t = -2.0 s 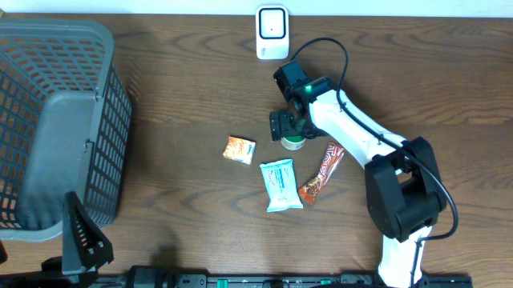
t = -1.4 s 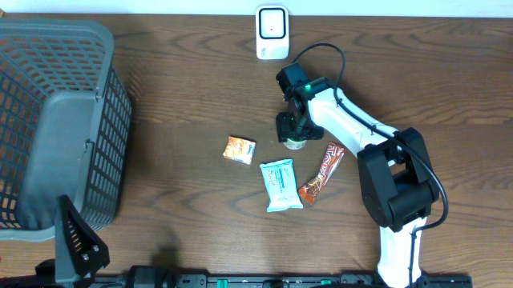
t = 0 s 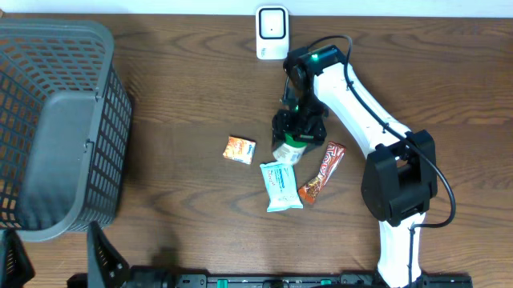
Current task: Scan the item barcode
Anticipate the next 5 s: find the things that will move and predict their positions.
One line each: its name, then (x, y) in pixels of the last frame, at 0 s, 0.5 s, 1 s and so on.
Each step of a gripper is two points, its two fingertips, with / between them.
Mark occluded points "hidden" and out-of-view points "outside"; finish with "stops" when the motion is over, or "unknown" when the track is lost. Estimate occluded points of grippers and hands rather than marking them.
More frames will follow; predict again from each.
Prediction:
white jar with green lid: (290, 150) (275, 78) hidden hidden hidden (491, 86) (496, 110) (504, 139) (508, 157) stops
robot's left gripper: (13, 228)/(92, 222) (65, 219)/(128, 214) (90, 238)/(145, 234) (90, 238)/(145, 234) (90, 238)/(145, 234) (91, 238)/(145, 234) (91, 238)/(146, 234) (91, 238)/(146, 234) (73, 197)/(133, 192) (107, 160)/(156, 156) (126, 166)/(169, 162)
robot's right gripper: (274, 149)/(298, 152) (262, 80)/(285, 78) (256, 18)/(280, 13) (259, 9)/(282, 5) (283, 38)/(306, 31) (466, 66)/(495, 76) (511, 132)/outside (511, 142)/outside outside (370, 57)/(407, 72) (262, 130)/(300, 130)

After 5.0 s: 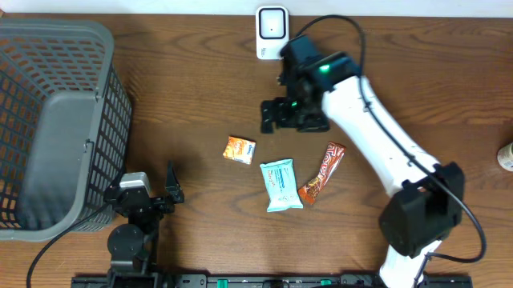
small orange packet: (239, 150) (239, 150) (239, 150) (243, 151) (263, 151) (269, 146) (270, 147) (278, 146) (293, 138) (291, 135) (281, 79)
robot's right gripper: (262, 130)/(300, 130) (215, 140)/(252, 146) (217, 141)/(252, 150) (232, 150)/(256, 155) (258, 148)/(282, 151) (270, 132)/(306, 135) (253, 141)/(289, 141) (264, 147)/(286, 147) (284, 137)/(305, 140) (278, 146)/(297, 149) (268, 91)/(284, 91)

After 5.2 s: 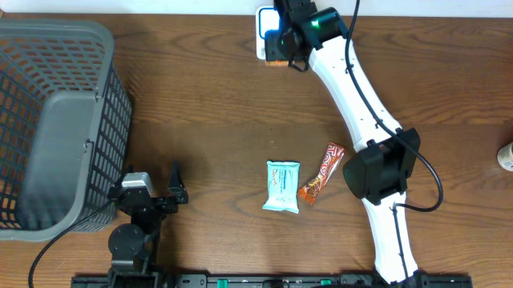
small orange packet: (277, 56) hidden (268, 18) hidden hidden (479, 151) stops
light teal wipes packet: (282, 186) (282, 186) (282, 186) (282, 186) (282, 186) (282, 186) (282, 186) (282, 186) (286, 189) (297, 177) (291, 186)
robot's right gripper: (270, 43)/(289, 42) outside (262, 26)/(282, 25) (370, 50)/(392, 49) (480, 124)/(500, 136) (450, 73)/(485, 98) (291, 135)/(328, 136) (271, 185)/(305, 184) (285, 183)/(285, 183) (315, 152)/(316, 152) (297, 177)/(298, 177)

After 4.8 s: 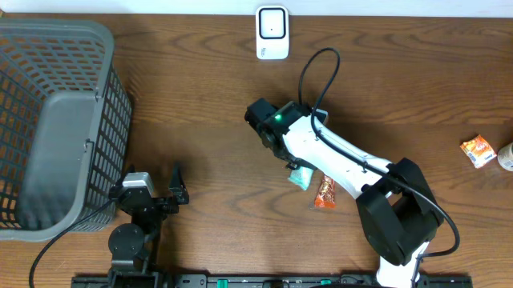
light teal wipes packet: (303, 170) (278, 194) (272, 163) (277, 164) (286, 171) (281, 154) (276, 137) (263, 95) (275, 72) (287, 50) (327, 41)
robot's right gripper: (310, 155)/(310, 155) (283, 200)/(283, 200) (278, 157)/(278, 157) (285, 164)/(285, 164) (292, 179)/(292, 179) (294, 182)/(294, 183) (281, 145)/(282, 146) (269, 81)/(270, 81) outside (286, 14)/(287, 15) (350, 2)/(350, 2)

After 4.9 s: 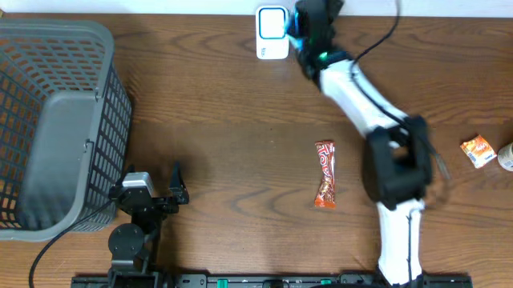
light teal wipes packet: (297, 32) (450, 79) (477, 114) (478, 110) stops
red-orange candy bar: (326, 174) (326, 174) (326, 174) (326, 174) (326, 174) (326, 174) (323, 174) (307, 161) (296, 156) (296, 161) (297, 167)
robot's right gripper: (319, 11)/(320, 12) (468, 54)/(469, 54) (481, 93)/(494, 106) (456, 42)/(489, 63) (329, 140)/(359, 143) (323, 170)/(352, 173) (327, 173)/(327, 173) (300, 160)/(300, 160) (293, 152)/(293, 152) (324, 173)/(330, 174) (292, 163)/(327, 161)

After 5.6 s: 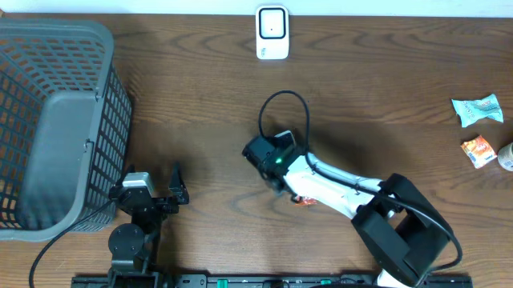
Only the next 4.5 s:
red-orange candy bar: (298, 174) (298, 156) (284, 173) (266, 184) (267, 185) (269, 182) (274, 177) (277, 177) (277, 177) (269, 178)
robot's right gripper: (289, 175)/(311, 167) (311, 161)/(311, 161) (270, 184)/(270, 184) (261, 176)/(289, 166) (248, 185)/(276, 168) (262, 184)/(270, 177) (273, 171)/(282, 166) (290, 151)/(316, 142) (253, 168)/(281, 142) (261, 161)/(271, 149)

